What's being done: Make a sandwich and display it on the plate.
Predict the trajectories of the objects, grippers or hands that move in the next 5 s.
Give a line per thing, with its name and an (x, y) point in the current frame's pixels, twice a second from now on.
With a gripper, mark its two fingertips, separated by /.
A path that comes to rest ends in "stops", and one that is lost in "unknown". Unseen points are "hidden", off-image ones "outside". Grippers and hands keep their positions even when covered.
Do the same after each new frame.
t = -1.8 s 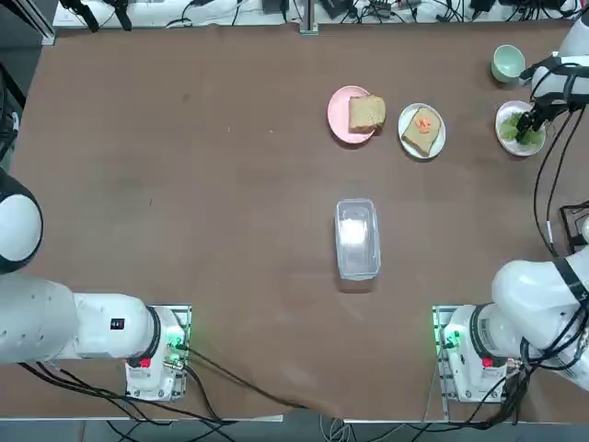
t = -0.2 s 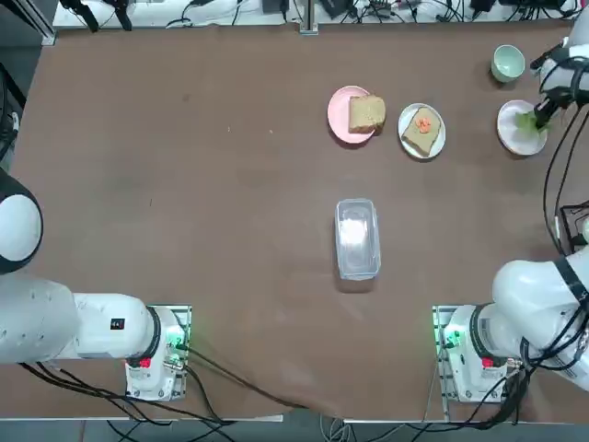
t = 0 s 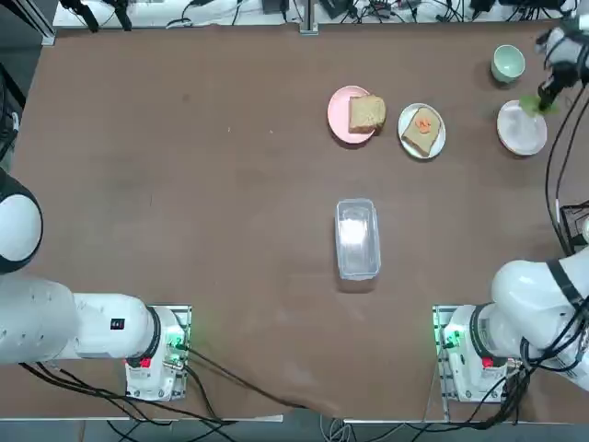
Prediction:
green lettuce leaf: (537, 105) (518, 76) (478, 76) (459, 87) (441, 99) (433, 106) (430, 113) (427, 118) (427, 122) stops
right gripper: (540, 109)/(544, 108) (522, 82)/(526, 81) (480, 83)/(484, 83) (462, 92)/(466, 92) (444, 102)/(448, 101) (438, 107)/(441, 107) (434, 113)/(437, 113) (432, 118)/(435, 117) (431, 120)/(434, 119) (430, 120)/(434, 117) (426, 102)/(438, 95)

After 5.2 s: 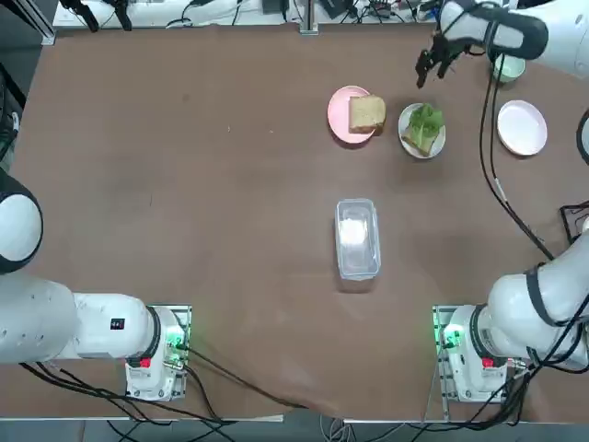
plain bread slice: (367, 113) (367, 113) (367, 113) (367, 113) (367, 114) (367, 114) (368, 114) (369, 114) (365, 114) (389, 103) (412, 91)
right gripper: (420, 87)/(440, 77) (392, 81)/(412, 82) (377, 87)/(395, 92) (370, 94)/(387, 102) (368, 101)/(386, 107) (372, 105)/(384, 108) (376, 109)/(382, 109) (377, 108)/(382, 108) (374, 105)/(378, 106) (397, 90)/(401, 91) (420, 75)/(423, 76)

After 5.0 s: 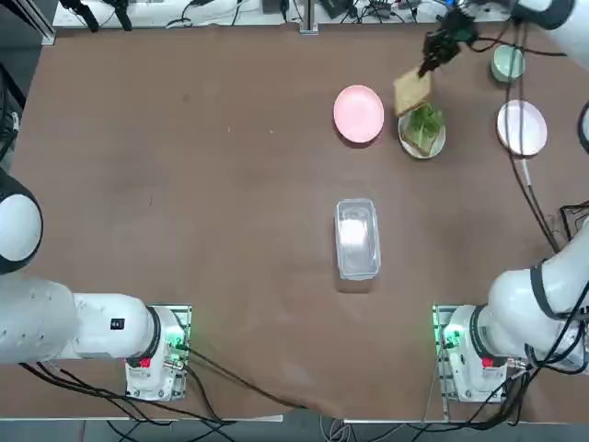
plain bread slice: (412, 91) (427, 99) (427, 109) (429, 111) (432, 109) (435, 110) (435, 117) (432, 122) stops
right gripper: (420, 75)/(423, 76) (434, 83)/(438, 84) (434, 94)/(438, 95) (436, 96)/(440, 96) (439, 94)/(443, 94) (442, 94)/(445, 94) (441, 100)/(445, 100) (437, 105)/(441, 105) (434, 105)/(438, 105) (436, 98)/(440, 98) (438, 90)/(441, 91)

